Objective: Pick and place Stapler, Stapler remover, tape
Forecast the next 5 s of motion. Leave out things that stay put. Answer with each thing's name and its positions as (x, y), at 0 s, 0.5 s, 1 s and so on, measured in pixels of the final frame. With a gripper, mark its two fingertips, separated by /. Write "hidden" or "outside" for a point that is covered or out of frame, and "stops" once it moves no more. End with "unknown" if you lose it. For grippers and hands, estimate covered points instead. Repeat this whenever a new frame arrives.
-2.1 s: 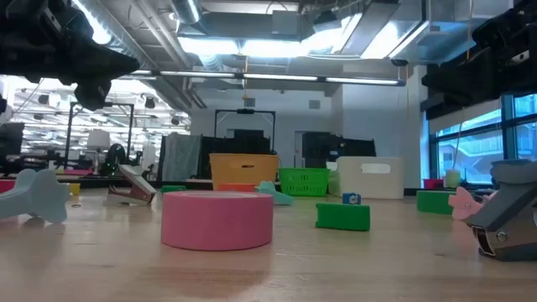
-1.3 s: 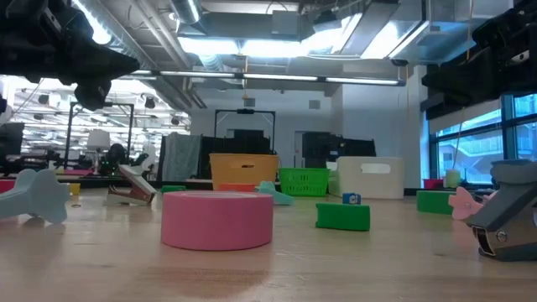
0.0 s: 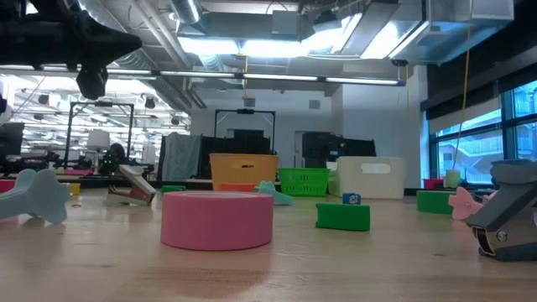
green tape roll: (440, 202) (440, 202) (440, 202) (440, 202) (429, 180) (381, 125) (349, 128) (349, 152) hidden hidden hidden
robot's left gripper: (141, 42)/(141, 42) (143, 48)/(143, 47) (143, 50)/(143, 49) (143, 51)/(143, 51) (143, 53)/(143, 53) (144, 54)/(144, 54) (144, 56)/(144, 56) (144, 57)/(144, 56) (144, 60)/(144, 60) stops
robot's right gripper: outside (422, 102)/(423, 103) (433, 155)/(433, 156) (441, 187)/(443, 189) (445, 204)/(446, 204) (368, 123)/(369, 123) (348, 127)/(349, 127) (348, 170)/(349, 170) (348, 188)/(348, 188) (338, 168)/(347, 168) (330, 89)/(334, 104)

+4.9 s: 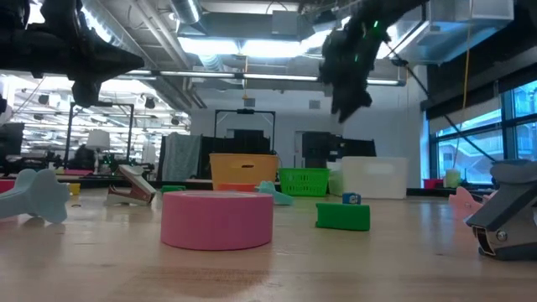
small blue staple remover: (352, 199) (352, 199) (352, 199) (352, 199) (339, 182) (289, 103) (293, 84) (301, 114) (298, 133) hidden hidden
robot's left gripper: (144, 63)/(144, 62) (144, 66)/(144, 66) (144, 67)/(144, 67) (144, 67)/(144, 67) (144, 67)/(144, 67) (144, 71)/(144, 70) stops
robot's right gripper: (331, 109)/(338, 119) (350, 64)/(345, 83) (377, 151)/(350, 145) (366, 201)/(335, 191) (355, 195)/(350, 194) (286, 96)/(285, 96) (300, 85)/(301, 86) (304, 122)/(305, 122) (299, 150)/(300, 150) (297, 173)/(298, 173) (299, 191)/(300, 191)

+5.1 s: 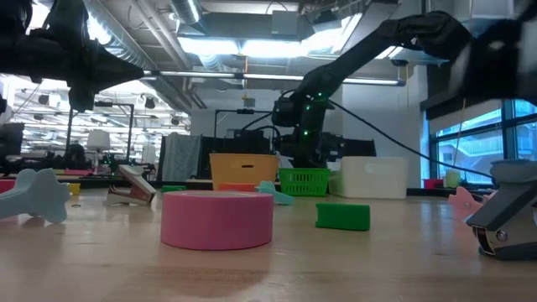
robot's left gripper: (144, 74)/(144, 74) (144, 76)/(144, 76) (144, 73)/(144, 73) (142, 66)/(142, 66) (127, 67)/(126, 66) (143, 93)/(133, 89) (162, 111)/(150, 108) (156, 156)/(143, 154) (156, 182)/(143, 182) (146, 206)/(134, 207) (142, 205)/(139, 205)
robot's right gripper: (298, 191)/(299, 190) (290, 173)/(300, 173) (284, 125)/(293, 131) (308, 64)/(317, 72) (328, 29)/(338, 35) (335, 28)/(347, 32) (388, 85)/(401, 81) (379, 100)/(393, 96) (376, 101)/(389, 97) (369, 100)/(382, 97) (365, 99)/(378, 96)

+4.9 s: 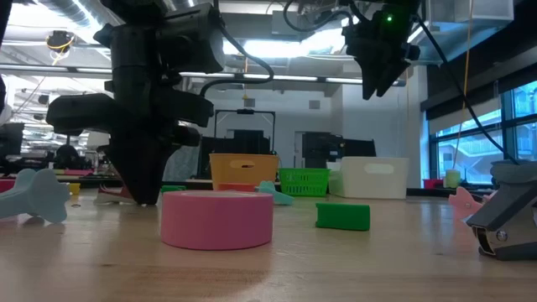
white and red stapler: (123, 186) (151, 154) (218, 103) (244, 121) (248, 150) hidden hidden hidden hidden hidden hidden
robot's left gripper: (142, 206)/(139, 207) (168, 156)/(166, 155) (252, 84)/(252, 83) (264, 125)/(264, 125) (256, 170)/(256, 170) (249, 185)/(249, 185) (249, 173)/(251, 176) (252, 109)/(256, 103) (220, 29)/(216, 4) outside (99, 94)/(90, 68)
robot's right gripper: (366, 99)/(379, 96) (364, 99)/(377, 96) (363, 99)/(376, 96) (374, 104)/(387, 100) (380, 105)/(392, 100) (381, 107)/(393, 101) (381, 107)/(393, 101) (381, 107)/(393, 101) (380, 107)/(393, 102) (382, 98)/(395, 95) (385, 75)/(399, 77)

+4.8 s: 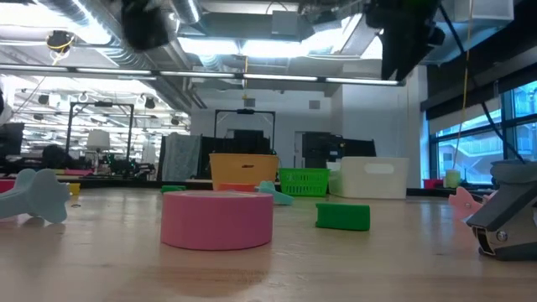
red tape roll: (3, 198) (3, 198) (3, 198) (3, 198) (4, 199) (31, 183) (164, 95) (248, 37) (280, 15) (289, 9) (293, 7)
robot's left gripper: (158, 40)/(146, 6) (23, 120)/(7, 99) (14, 140)/outside (10, 165)/outside (6, 189)/outside (8, 193)/(4, 193) (176, 111)/(176, 109) (261, 51)/(261, 48) (287, 28)/(287, 25) (296, 19)/(296, 16) (297, 17)/(297, 14)
robot's right gripper: (385, 80)/(398, 81) (383, 74)/(397, 76) (382, 74)/(397, 75) (379, 73)/(394, 74) (380, 74)/(394, 74) (380, 74)/(394, 74) (358, 63)/(371, 68) outside/(315, 21) outside outside outside/(284, 4)

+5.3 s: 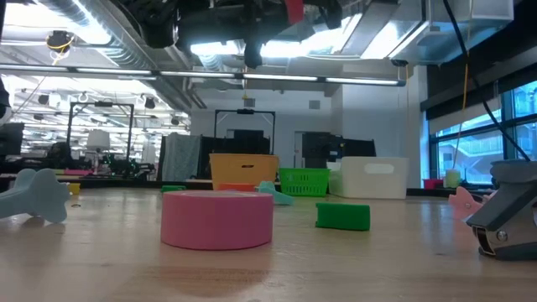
red tape roll: (294, 6) (339, 36) (368, 77) (370, 131) (369, 162) hidden hidden hidden hidden hidden hidden
robot's left gripper: (297, 17)/(297, 14) (296, 30)/(297, 9) (295, 34)/(298, 11) (295, 35)/(297, 12) (295, 35)/(298, 13) (295, 35)/(298, 12) (297, 32)/(298, 8) (299, 39)/(296, 13) (225, 139)/(223, 126) (184, 157)/(168, 160) (176, 195)/(158, 199)
robot's right gripper: outside/(282, 0) (308, 22)/(310, 24) (359, 84)/(360, 85) (360, 139)/(361, 140) (367, 183)/(368, 184) (367, 191)/(370, 190) (346, 140)/(355, 144) (363, 15)/(365, 39) (388, 53)/(396, 72) (369, 42)/(376, 64) (369, 42)/(376, 64)

